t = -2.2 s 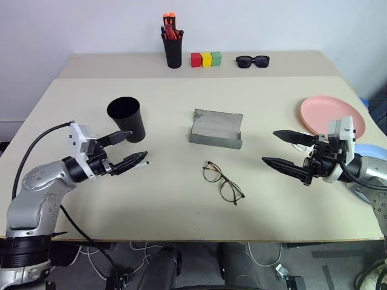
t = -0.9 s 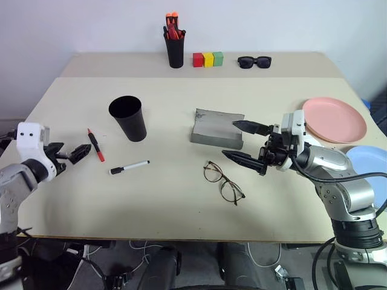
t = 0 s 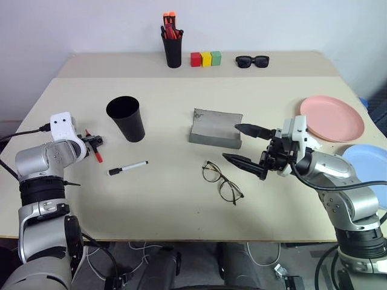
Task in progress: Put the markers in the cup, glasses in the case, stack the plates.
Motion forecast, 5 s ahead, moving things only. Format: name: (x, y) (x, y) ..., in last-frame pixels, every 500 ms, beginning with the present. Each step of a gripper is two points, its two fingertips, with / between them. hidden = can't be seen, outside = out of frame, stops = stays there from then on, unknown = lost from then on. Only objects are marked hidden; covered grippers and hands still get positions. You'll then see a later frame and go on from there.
red and black marker: (95, 146) (91, 146) (61, 90) (90, 56) (110, 74) (125, 101) (133, 118) stops
white marker with black cap: (128, 168) (128, 168) (128, 168) (128, 168) (128, 168) (128, 168) (128, 168) (128, 168) (128, 168) (127, 168) (120, 147)
left gripper: (82, 140)/(102, 140) (85, 139)/(95, 139) (57, 79)/(62, 79) (85, 45)/(91, 45) (98, 51)/(112, 53) (103, 62)/(125, 69) (112, 83)/(136, 93) (115, 132)/(131, 147) (116, 161)/(127, 181) (115, 166)/(122, 180) (112, 155)/(114, 158)
right gripper: (234, 126)/(222, 154) (235, 124)/(222, 152) (233, 122)/(222, 151) (235, 121)/(223, 149) (237, 121)/(224, 149) (238, 121)/(226, 149) (241, 122)/(229, 150) (245, 126)/(235, 154) (247, 128)/(238, 156) (247, 126)/(237, 154) (246, 125)/(235, 153)

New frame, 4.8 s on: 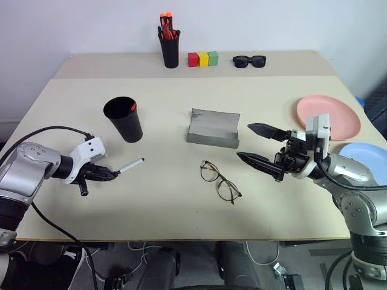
white marker with black cap: (126, 169) (112, 115) (98, 61) (101, 70) (113, 93) (125, 116) stops
gray glasses case: (215, 129) (215, 129) (215, 129) (215, 129) (215, 129) (215, 129) (213, 128) (208, 126) (194, 132) (183, 149) (183, 149)
left gripper: (115, 173)/(117, 176) (107, 127)/(111, 130) (100, 82)/(105, 84) (106, 80)/(115, 84) (121, 86)/(136, 93) (136, 91)/(157, 103) (190, 112)/(203, 127) (202, 135)/(207, 141) (190, 144)/(193, 148) (174, 161)/(177, 166) (180, 152)/(179, 165)
right gripper: (247, 126)/(236, 153) (245, 125)/(234, 152) (244, 123)/(233, 151) (243, 122)/(233, 150) (244, 120)/(233, 148) (245, 118)/(233, 146) (257, 116)/(244, 142) (262, 118)/(245, 142) (261, 118)/(245, 143) (258, 117)/(241, 143) (256, 115)/(241, 141)

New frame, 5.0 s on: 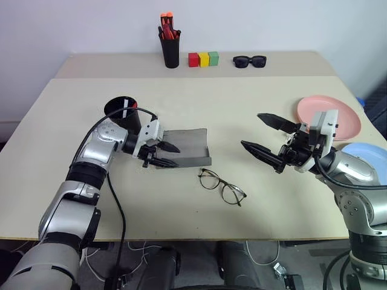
round-framed eyeglasses: (223, 187) (223, 187) (223, 187) (223, 187) (223, 187) (223, 186) (224, 185) (224, 184) (224, 184) (225, 184) (228, 176)
left gripper: (180, 152)/(179, 165) (177, 132)/(178, 157) (158, 140)/(163, 166) (158, 141)/(162, 167) (154, 147)/(158, 176) (148, 156)/(151, 183) (142, 160)/(145, 186) (142, 159)/(144, 185) (149, 148)/(151, 178) (168, 130)/(174, 161) (171, 131)/(177, 159)
right gripper: (256, 115)/(241, 141) (240, 131)/(226, 158) (231, 140)/(217, 164) (233, 159)/(219, 181) (235, 166)/(224, 182) (229, 173)/(223, 180) (227, 173)/(222, 178) (231, 160)/(218, 178) (231, 162)/(218, 182) (228, 174)/(223, 181) (231, 168)/(227, 172)

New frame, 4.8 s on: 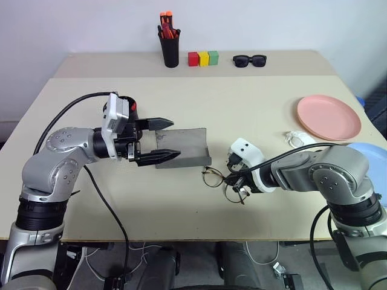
round-framed eyeglasses: (225, 185) (233, 162) (201, 145) (177, 135) (179, 145) (182, 150) (183, 152) stops
left gripper: (174, 123)/(181, 152) (167, 144)/(172, 170) (158, 145)/(163, 171) (153, 146)/(158, 172) (153, 144)/(159, 171) (153, 143)/(160, 170) (153, 135)/(162, 160) (161, 124)/(168, 140) (178, 113)/(180, 116) (181, 118)/(183, 120) (182, 129)/(184, 132)
right gripper: (228, 177)/(224, 181) (235, 155)/(232, 158) (204, 138)/(201, 141) (180, 129)/(177, 132) (182, 139)/(179, 143) (184, 143)/(181, 148) (192, 124)/(183, 140) (211, 115)/(198, 140) (231, 127)/(219, 153) (229, 131)/(218, 158) (228, 130)/(216, 156)

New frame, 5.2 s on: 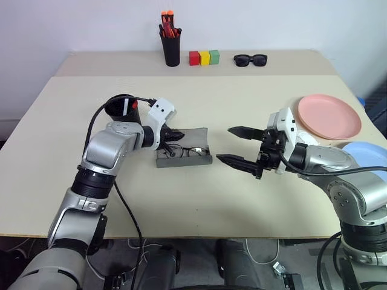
gray glasses case: (183, 149) (183, 149) (184, 153) (185, 160) stops
blue plate: (376, 174) (376, 174) (376, 174) (376, 174) (376, 174) (376, 174) (376, 174) (375, 155) (363, 116) (327, 113) (329, 113)
left gripper: (183, 133)/(185, 135) (178, 123)/(180, 125) (179, 129)/(181, 132) (183, 149)/(186, 152) (185, 131)/(192, 140) (190, 106)/(202, 126) (196, 105)/(203, 132) (190, 110)/(197, 137) (186, 108)/(195, 133) (182, 105)/(192, 130) (182, 106)/(192, 131)
right gripper: (227, 129)/(215, 155) (227, 129)/(215, 155) (228, 127)/(215, 153) (230, 126)/(217, 151) (245, 119)/(229, 141) (288, 121)/(269, 140) (336, 148)/(321, 166) (342, 142)/(334, 156) (334, 116)/(331, 121) (305, 114)/(297, 120) (311, 117)/(289, 131)

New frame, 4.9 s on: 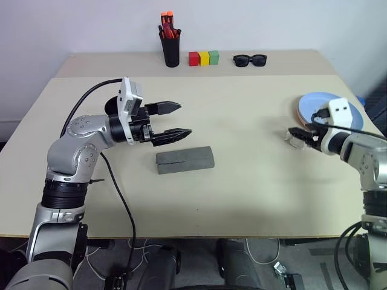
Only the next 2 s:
crumpled white tissue: (302, 140) (299, 139) (313, 115) (315, 110) (314, 115)
left gripper: (182, 106)/(192, 130) (180, 108)/(191, 133) (180, 108)/(191, 132) (178, 109)/(189, 132) (171, 114)/(184, 138)
right gripper: (313, 114)/(288, 129) (302, 128)/(292, 139) (314, 108)/(309, 117) (323, 73)/(304, 81) (305, 65)/(279, 82)

